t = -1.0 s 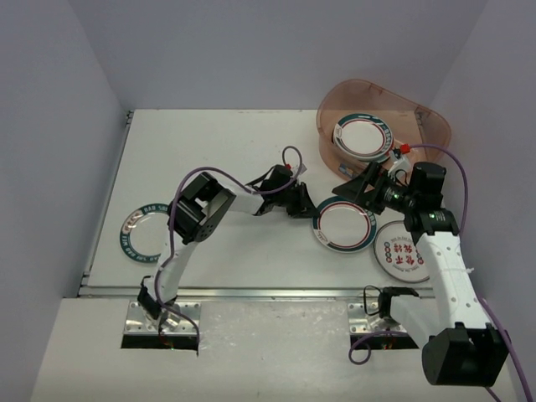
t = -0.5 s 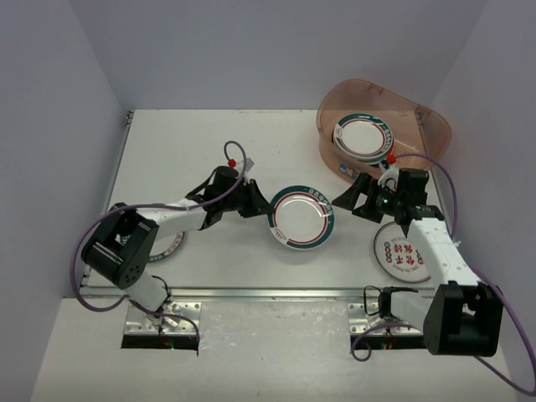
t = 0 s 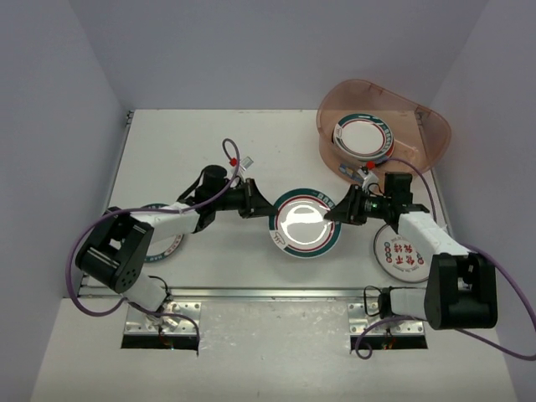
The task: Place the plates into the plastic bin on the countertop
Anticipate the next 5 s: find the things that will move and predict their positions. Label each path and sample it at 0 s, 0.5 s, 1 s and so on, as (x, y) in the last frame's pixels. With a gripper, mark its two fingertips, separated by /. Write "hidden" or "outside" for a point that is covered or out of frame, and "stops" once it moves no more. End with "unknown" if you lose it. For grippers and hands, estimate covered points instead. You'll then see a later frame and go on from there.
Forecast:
white plate with green and red rim: (305, 223) (336, 166) (356, 137) (365, 133) stops
white plate with red characters: (406, 251) (406, 251) (406, 251) (406, 251) (406, 251) (406, 251) (394, 249) (347, 243) (276, 195) (273, 201) (291, 184)
robot's left gripper: (277, 212)/(277, 212) (230, 179)/(253, 175) (197, 193)/(227, 192) (195, 199)/(224, 202) (223, 208)/(248, 209) (336, 228)/(354, 228) (382, 238)/(394, 237) (338, 239)/(338, 239) (239, 189)/(239, 189) (245, 198)/(245, 198) (217, 196)/(238, 188)
robot's right gripper: (325, 216)/(328, 218) (358, 172)/(358, 172) (385, 144)/(385, 144) (378, 126)/(384, 147) (365, 129)/(380, 153) (368, 173)/(391, 185) (364, 195)/(387, 205) (363, 195)/(387, 204) (322, 205)/(336, 211) (300, 206)/(305, 207) (319, 181)/(319, 181)

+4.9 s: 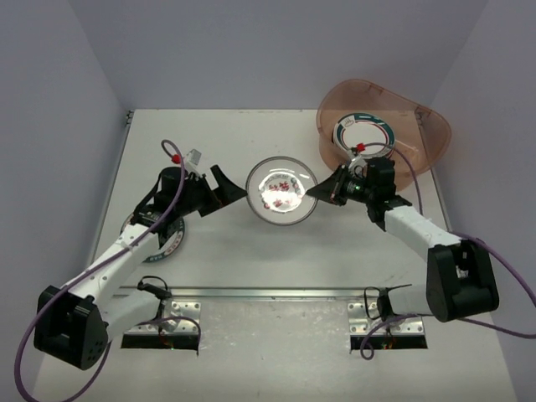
white plate with red characters: (282, 190) (347, 141) (366, 132) stops
white plate with lettered green rim: (152, 233) (152, 233) (152, 233) (152, 233) (152, 233) (153, 233) (155, 233) (201, 197) (368, 113) (365, 134) (363, 134)
robot's left gripper: (226, 200)/(245, 193) (186, 196)/(213, 190) (189, 204)/(216, 200) (181, 200)/(211, 195) (153, 179)/(185, 170) (134, 165)/(164, 155) (153, 174)/(183, 166) (160, 191)/(190, 185) (176, 200)/(205, 196) (178, 198)/(207, 195) (181, 198)/(209, 195)
robot's right gripper: (308, 192)/(308, 192) (386, 128)/(386, 128) (376, 135)/(382, 155) (366, 138)/(381, 161) (268, 144)/(292, 144) (190, 235)/(209, 236) (175, 225)/(177, 226) (227, 189)/(227, 189) (381, 128)/(381, 128) (378, 148)/(378, 148) (375, 134)/(383, 160)

